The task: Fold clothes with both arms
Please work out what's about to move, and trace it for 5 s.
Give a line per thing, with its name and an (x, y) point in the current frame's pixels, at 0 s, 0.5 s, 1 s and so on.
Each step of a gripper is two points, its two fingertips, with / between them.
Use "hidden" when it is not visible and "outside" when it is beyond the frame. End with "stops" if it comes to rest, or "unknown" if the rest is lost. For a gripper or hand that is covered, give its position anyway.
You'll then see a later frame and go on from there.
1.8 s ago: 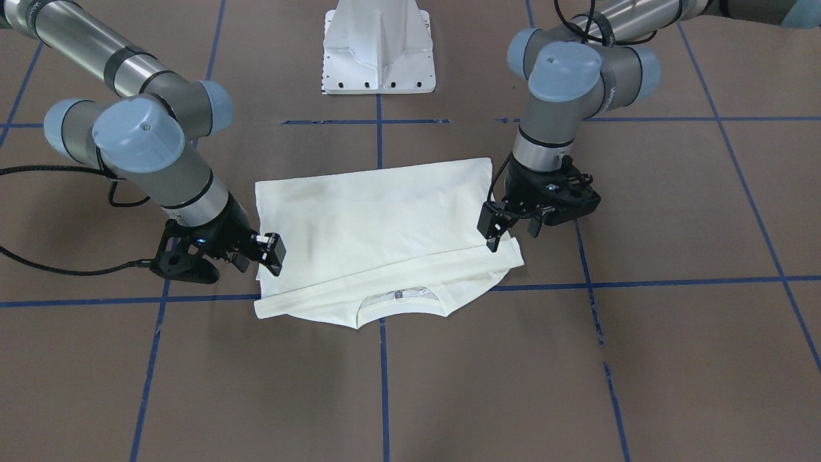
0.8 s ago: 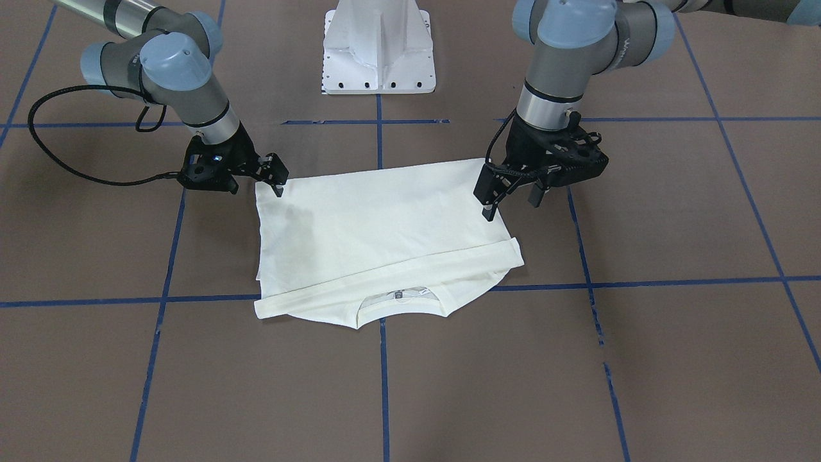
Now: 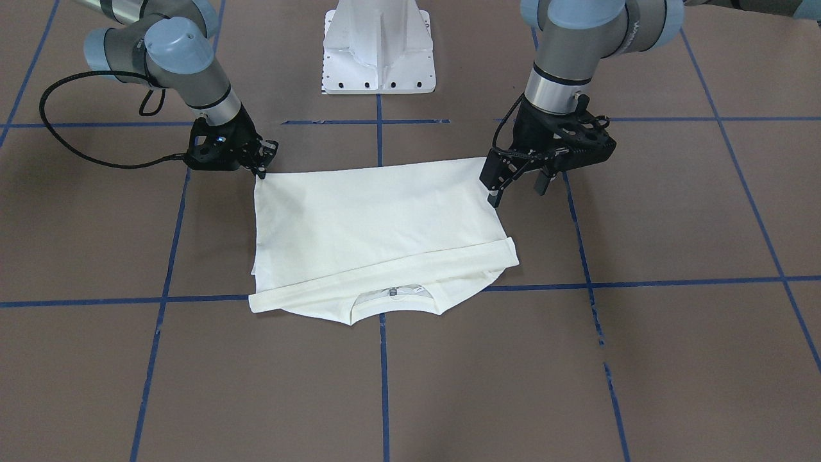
white T-shirt: (378, 236) (359, 214) (339, 193) (325, 177) (325, 177) (325, 177) (325, 177) (325, 177) (333, 184) (348, 198) (374, 224)
robot's left gripper: (537, 194)/(494, 205) (527, 188)/(484, 197) (510, 178)/(467, 185) (471, 147)/(432, 154) (461, 146)/(428, 161) (463, 151)/(433, 166) (459, 148)/(433, 162) (447, 148)/(437, 154) (447, 145)/(446, 145) (478, 211)/(477, 211) (495, 310)/(493, 311)
robot's right gripper: (264, 178)/(263, 178) (247, 114)/(246, 114) (256, 78)/(248, 78) (303, 88)/(266, 92) (314, 99)/(275, 106) (313, 102)/(274, 109) (313, 102)/(274, 109) (313, 102)/(273, 109) (312, 103)/(273, 110) stops

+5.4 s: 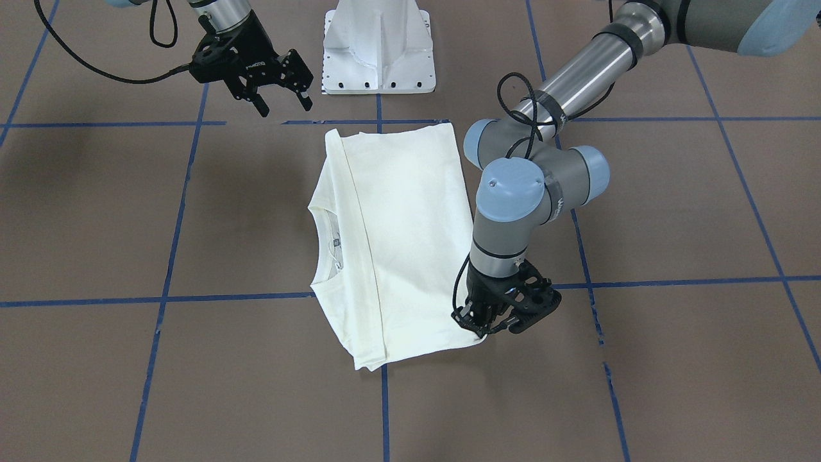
white T-shirt: (396, 246) (401, 257) (405, 266) stops
robot's left gripper: (469, 353)/(468, 353) (485, 361)/(484, 362) (505, 353)/(484, 361) (544, 277)/(498, 282) (525, 186)/(479, 180) (516, 182)/(471, 178) (516, 183)/(472, 180) (517, 183)/(473, 180) (514, 182)/(471, 179) (507, 178)/(464, 176) (506, 181)/(463, 179)
robot's right gripper: (309, 112)/(270, 117) (309, 113)/(269, 119) (309, 124)/(269, 128) (334, 148)/(291, 151) (363, 166)/(319, 169) (371, 168)/(330, 172) (361, 167)/(321, 170) (357, 169)/(317, 172) (348, 170)/(307, 172) (336, 172)/(295, 174) (311, 188)/(267, 187)

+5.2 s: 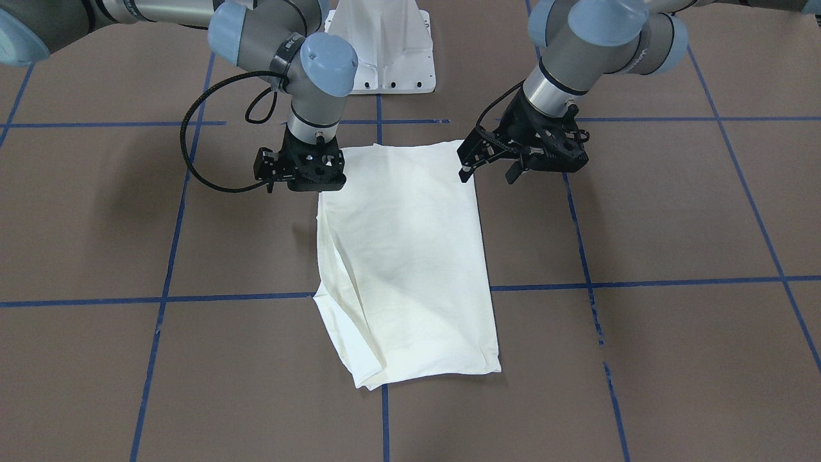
robot's left gripper: (506, 181)/(463, 179) (507, 183)/(464, 181) (506, 183)/(464, 181) (506, 183)/(463, 181) (505, 183)/(462, 180) (504, 182)/(461, 179) (497, 178)/(456, 178) (481, 164)/(445, 173) (474, 148)/(444, 163) (478, 144)/(450, 162) (478, 145)/(455, 160)
robot's right gripper: (316, 190)/(271, 190) (350, 218)/(304, 222) (348, 260)/(302, 267) (348, 279)/(302, 286) (325, 297)/(278, 304) (311, 312)/(261, 321) (335, 268)/(283, 278) (328, 209)/(278, 215) (331, 176)/(282, 181) stops

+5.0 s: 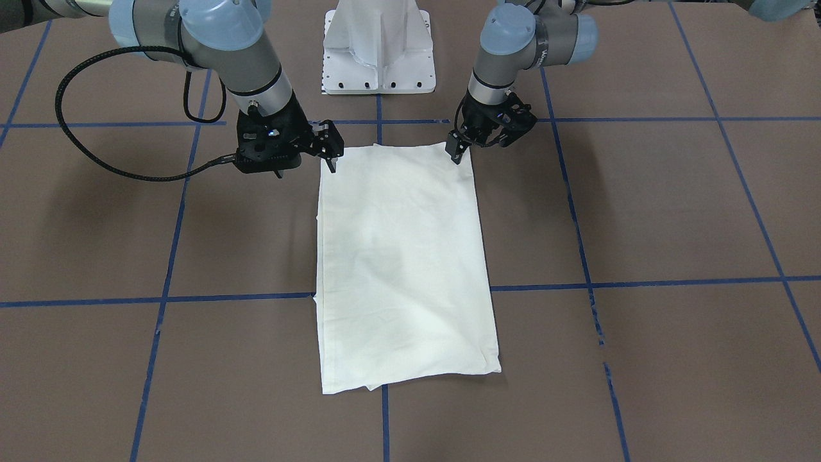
robot's left gripper: (478, 145)/(455, 160) (472, 143)/(453, 155) (465, 146)/(456, 152) (455, 138)/(454, 138) (450, 130)/(450, 131) stops
robot's right gripper: (332, 170)/(284, 175) (331, 171)/(282, 176) (330, 172)/(282, 176) (328, 171)/(280, 176) (343, 151)/(299, 151) (363, 139)/(324, 133) (358, 158)/(321, 150) (356, 164)/(319, 155) (356, 163)/(319, 154) (355, 163)/(319, 153) (351, 163)/(325, 156)

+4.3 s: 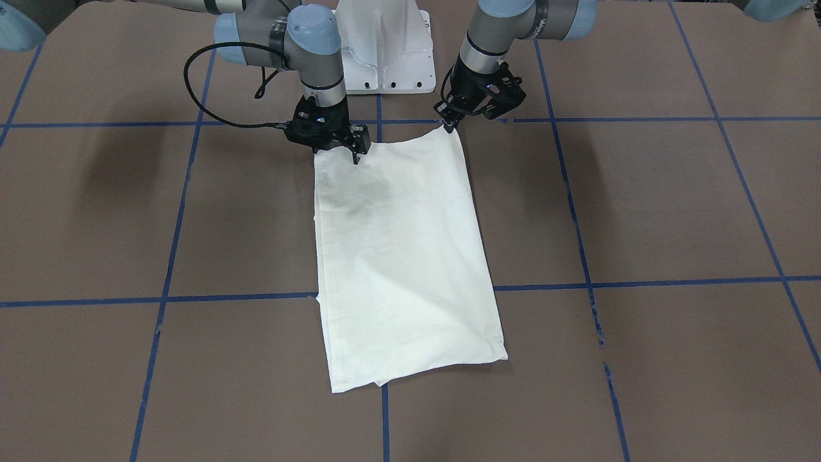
white T-shirt: (404, 262) (405, 261) (405, 261) (405, 260) (402, 241) (399, 222) (397, 203) (405, 218) (411, 247) (416, 267) (416, 267)
robot's left gripper: (449, 130)/(448, 131) (447, 129)/(446, 129) (447, 129)/(446, 129) (445, 127)/(444, 128) (440, 115)/(439, 116) (425, 69)/(424, 69) (432, 78)/(431, 78) (460, 139)/(458, 139) (485, 237)/(484, 238) (523, 269)/(510, 275) (540, 268)/(499, 278)
robot's right gripper: (355, 163)/(318, 153) (352, 163)/(323, 156) (347, 162)/(335, 159) (352, 157)/(351, 157) (343, 136)/(342, 135) (333, 101)/(332, 101) (338, 127)/(336, 127) (360, 209)/(359, 208) (372, 278)/(371, 278) (373, 302)/(346, 296) (374, 308)/(325, 298)

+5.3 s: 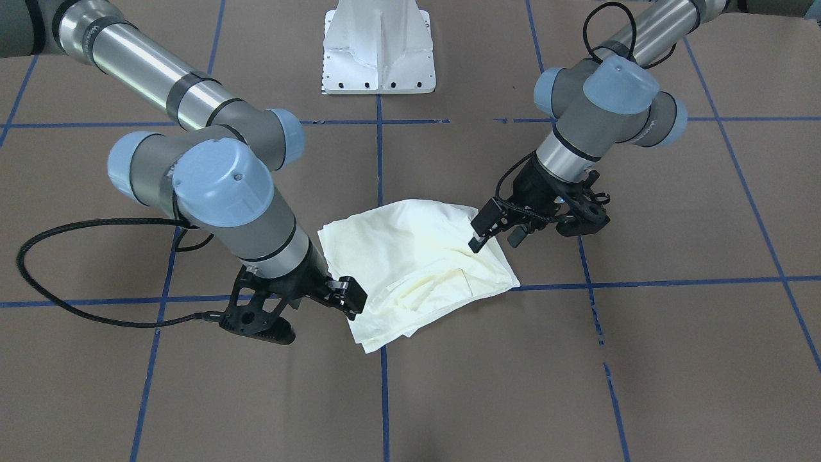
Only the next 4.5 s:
white T-shirt: (416, 267) (416, 267) (415, 266) (413, 260) (412, 253) (411, 249) stops
robot's left gripper: (510, 246)/(474, 250) (475, 232)/(444, 234) (460, 228)/(430, 229) (446, 205)/(416, 203) (430, 180)/(399, 176) (431, 159)/(401, 153) (473, 147)/(442, 138) (574, 184)/(532, 177) (788, 216)/(731, 211) outside
robot's right gripper: (353, 314)/(302, 304) (310, 311)/(253, 302) (298, 311)/(241, 302) (291, 312)/(234, 302) (292, 311)/(234, 301) (293, 309)/(236, 300) (277, 297)/(220, 290) (176, 266)/(117, 266) (38, 235)/outside outside

